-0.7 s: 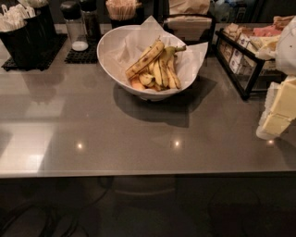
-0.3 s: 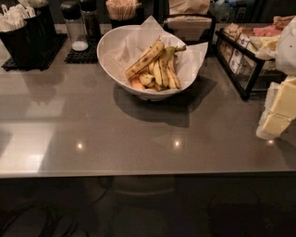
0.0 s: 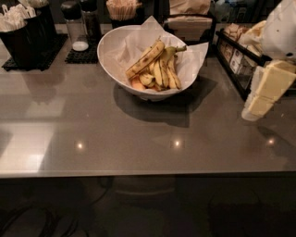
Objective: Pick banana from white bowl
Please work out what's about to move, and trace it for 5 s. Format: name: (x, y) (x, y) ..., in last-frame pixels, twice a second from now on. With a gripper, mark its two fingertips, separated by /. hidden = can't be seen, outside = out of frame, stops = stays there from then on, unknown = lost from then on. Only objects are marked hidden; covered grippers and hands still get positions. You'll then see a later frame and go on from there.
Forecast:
robot gripper: (248, 118)/(241, 40) (215, 86)/(202, 19) (203, 72)/(187, 8) (194, 68)/(178, 6) (173, 66)/(154, 10) (166, 66)/(149, 11) (160, 67)/(144, 12) (150, 67)/(133, 14) (148, 72)/(133, 20) (142, 74)/(132, 30) (136, 70)/(131, 42)

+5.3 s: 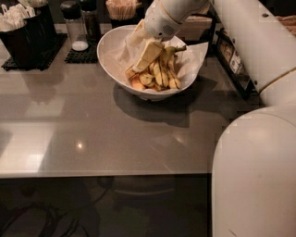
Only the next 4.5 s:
brown-spotted yellow banana: (145, 59) (145, 59) (145, 59) (145, 60) (146, 59) (147, 58) (150, 55) (139, 53) (145, 53) (167, 62)
robot gripper: (136, 70)/(130, 43) (133, 74)/(126, 50) (132, 79)/(123, 57) (133, 81)/(123, 62) (133, 78)/(127, 61) (134, 74)/(130, 58) (137, 68)/(133, 53) (128, 61)/(123, 47) (138, 58)/(135, 41) (170, 66)/(170, 46)

